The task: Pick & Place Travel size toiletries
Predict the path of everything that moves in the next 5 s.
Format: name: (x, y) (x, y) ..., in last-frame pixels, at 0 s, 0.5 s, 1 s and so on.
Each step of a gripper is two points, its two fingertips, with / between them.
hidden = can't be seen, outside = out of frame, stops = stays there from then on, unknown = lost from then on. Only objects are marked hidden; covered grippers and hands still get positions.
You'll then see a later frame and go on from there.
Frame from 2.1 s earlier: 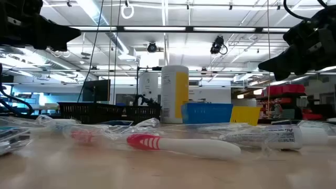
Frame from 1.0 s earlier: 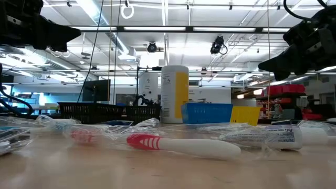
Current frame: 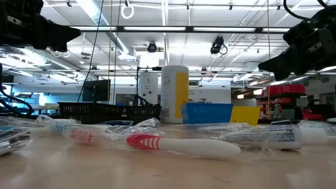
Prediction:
robot's left gripper: (80, 33)/(80, 33) (86, 41)/(86, 41) (86, 41)/(86, 41) (86, 41)/(86, 41) (86, 41)/(86, 41) (84, 33)/(84, 33) (83, 21)/(83, 20) (83, 13)/(84, 13) (100, 16)/(101, 16) (110, 30)/(110, 30) (111, 42)/(111, 41)

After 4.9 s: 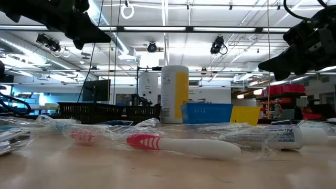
robot's left gripper: (111, 41)/(111, 40) (112, 47)/(112, 46) (112, 46)/(112, 45) (111, 48)/(111, 46) (105, 51)/(103, 48) (97, 58)/(94, 55) (89, 80)/(85, 78) (94, 76)/(90, 73) (88, 77)/(82, 74) (82, 95)/(74, 91) (59, 107)/(46, 103)
robot's right gripper: (259, 67)/(259, 67) (259, 67)/(259, 67) (259, 67)/(259, 68) (261, 65)/(261, 65) (259, 36)/(259, 36) (259, 35)/(259, 35) (259, 53)/(259, 53) (260, 55)/(260, 55) (256, 51)/(256, 51) (252, 49)/(252, 50) (245, 42)/(245, 45)

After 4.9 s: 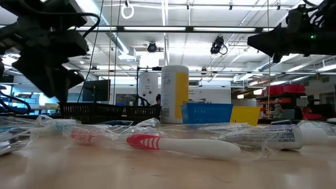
small white tube: (46, 121) (46, 121) (46, 121) (45, 121) (55, 114) (80, 97) (100, 83) hidden hidden hidden hidden
robot's left gripper: (63, 104)/(51, 99) (55, 118)/(41, 116) (51, 120)/(34, 118) (47, 128)/(30, 128) (54, 125)/(48, 125) (104, 91)/(102, 91) (94, 94)/(95, 94) (91, 105)/(92, 106) (108, 87)/(111, 85) (109, 95)/(110, 91) (110, 117)/(112, 114)
robot's right gripper: (247, 40)/(247, 44) (238, 43)/(237, 46) (210, 53)/(210, 56) (191, 66)/(192, 68) (188, 67)/(189, 69) (188, 67)/(189, 69) (188, 67)/(189, 69) (188, 68)/(189, 69) (188, 67)/(189, 69) (187, 66)/(189, 69) (190, 77)/(192, 81)

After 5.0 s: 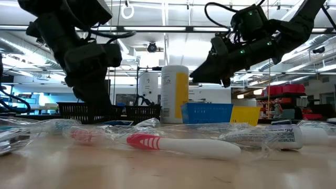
dark blue razor: (110, 125) (111, 125) (111, 125) (110, 125) (101, 126) (93, 121) (125, 97) (143, 89) (143, 99) hidden hidden
wrapped toothbrush with blue bristles: (36, 127) (36, 127) (36, 127) (35, 127) (30, 127) (17, 125) stops
robot's left gripper: (110, 117)/(112, 114) (111, 125)/(113, 124) (114, 111)/(119, 108) (114, 119)/(120, 116) (103, 125)/(106, 125) (104, 124)/(105, 125) (144, 83)/(146, 83) (144, 89)/(146, 89) (144, 106)/(146, 106) (142, 106)/(147, 107) (132, 65)/(136, 64)

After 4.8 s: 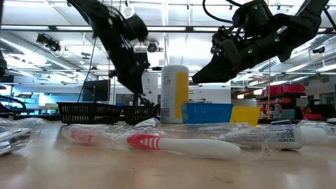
white item in clear wrapper: (226, 129) (226, 129) (226, 129) (226, 129) (226, 129) (226, 129) (224, 126) (208, 93) (205, 94) (205, 103) (204, 106)
robot's left gripper: (136, 92)/(140, 92) (119, 43)/(122, 41) (111, 66)/(112, 66) (113, 76)/(112, 75) (115, 73)/(113, 73) (117, 69)/(116, 69) stops
robot's right gripper: (192, 79)/(193, 81) (192, 80)/(194, 81) (191, 78)/(192, 80) (178, 47)/(177, 50) (217, 63)/(214, 68) (242, 132)/(236, 130) (238, 133)/(235, 131) (208, 76)/(208, 75) (213, 98)/(213, 97) (216, 109)/(216, 107) (203, 95)/(203, 94)

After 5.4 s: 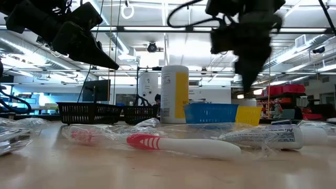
wrapped teal toothbrush: (321, 129) (321, 129) (321, 129) (321, 129) (320, 130) (317, 131) (315, 132) (261, 89) (235, 71) (234, 89) (238, 100)
robot's left gripper: (118, 67)/(117, 67) (123, 60)/(122, 59) (127, 51)/(125, 54) (131, 35)/(129, 39) (133, 38)/(130, 41) (133, 39)/(130, 41) (132, 39)/(130, 41) (132, 40)/(130, 41) (132, 41)/(130, 41) (131, 43)/(129, 43) (131, 44)/(129, 44)
robot's right gripper: (250, 91)/(248, 95) (299, 80)/(305, 87) (333, 80)/outside outside outside outside (320, 141)/(322, 143) (221, 60)/(222, 62) (230, 68)/(232, 67) (230, 88)/(231, 87) (233, 100)/(235, 100)

